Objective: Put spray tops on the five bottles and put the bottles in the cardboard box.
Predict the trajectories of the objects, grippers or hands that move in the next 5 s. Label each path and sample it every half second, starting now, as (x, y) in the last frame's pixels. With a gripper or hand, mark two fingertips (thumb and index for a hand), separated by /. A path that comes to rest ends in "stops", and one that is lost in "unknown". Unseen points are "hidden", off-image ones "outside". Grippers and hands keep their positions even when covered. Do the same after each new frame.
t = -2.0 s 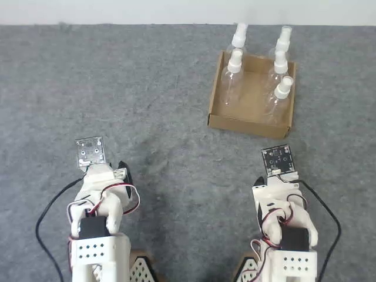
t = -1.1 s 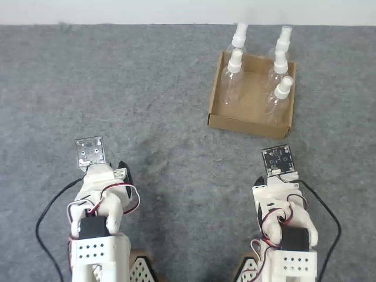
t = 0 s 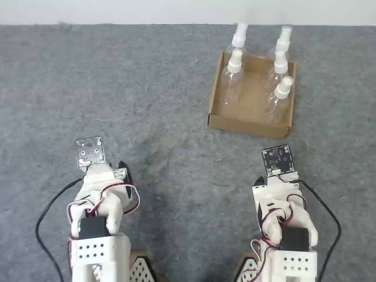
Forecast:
clear plastic bottle: (276, 68) (276, 68) (276, 68) (276, 68) (276, 68) (276, 68) (276, 68) (276, 68) (275, 68) (269, 68) (265, 71)
white spray top with tube: (281, 48) (281, 48) (281, 48) (281, 48) (281, 48) (281, 48) (281, 48) (281, 48) (280, 48) (275, 49) (270, 50)
white spray top with tube: (279, 70) (279, 70) (279, 70) (279, 70) (279, 70) (279, 70) (279, 70) (279, 70) (277, 68) (280, 63) (287, 58)
white spray top with tube: (281, 94) (281, 94) (281, 94) (281, 94) (281, 94) (281, 94) (281, 94) (281, 94) (281, 92) (284, 86) (286, 82)
right gripper: (261, 177)/(270, 177) (261, 177)/(270, 177) (261, 177)/(270, 177) (261, 178)/(270, 178) (261, 184)/(270, 183) (260, 189)/(269, 188) (260, 194)/(269, 193) stops
hand on the left: outside outside outside outside outside outside outside outside outside (257, 55)/(241, 13) (241, 49)/(232, 18)
hand on the right: outside outside outside outside outside outside outside outside outside (284, 78)/(266, 48) (276, 61)/(270, 55)

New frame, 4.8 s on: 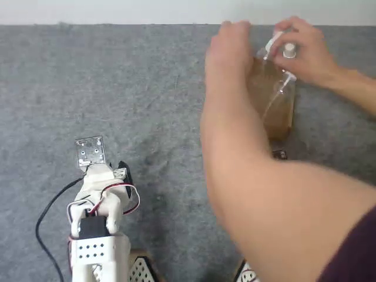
clear plastic bottle: hidden (231, 58) (231, 58) (231, 58) (234, 55) (236, 53) hidden (174, 167) stops
clear plastic bottle: hidden hidden hidden (227, 79) (230, 75) (233, 72) hidden hidden (203, 169) stops
clear plastic bottle: (261, 68) (271, 77) (274, 80) (274, 79) (274, 79) (274, 79) (274, 79) (311, 65) (325, 153) (326, 176) (326, 176)
clear plastic bottle: (275, 86) (277, 79) (277, 78) (275, 80) (280, 73) (283, 80) (283, 146) (283, 159) stops
clear plastic bottle: (277, 106) (264, 108) (257, 109) (254, 108) (248, 99) (242, 101) (238, 150) (235, 158) stops
white spray top with tube: (270, 50) hidden hidden (325, 125) (326, 119) (326, 114) (326, 114) (326, 114) (325, 115) (323, 122) (321, 132)
white spray top with tube: (287, 58) hidden hidden (355, 143) (342, 132) (332, 124) (332, 124) (332, 124) (332, 124) (334, 129) (336, 136)
white spray top with tube: (286, 82) hidden hidden (365, 141) (360, 152) (355, 161) stops
hand on the left: (251, 56)/(246, 25) (226, 39)/(211, 8) (229, 59)/(202, 19) (249, 102)/(210, 49) (246, 62)/(219, 23) (243, 46)/(224, 16) (245, 123)/(210, 87) (203, 104)/(176, 102) outside outside outside
hand on the right: (276, 61)/(270, 55) outside outside (340, 122)/(329, 140) (312, 91)/(306, 90) (290, 69)/(291, 53) (295, 87)/(305, 72) (318, 75)/(313, 53) (329, 122)/(322, 89) outside outside

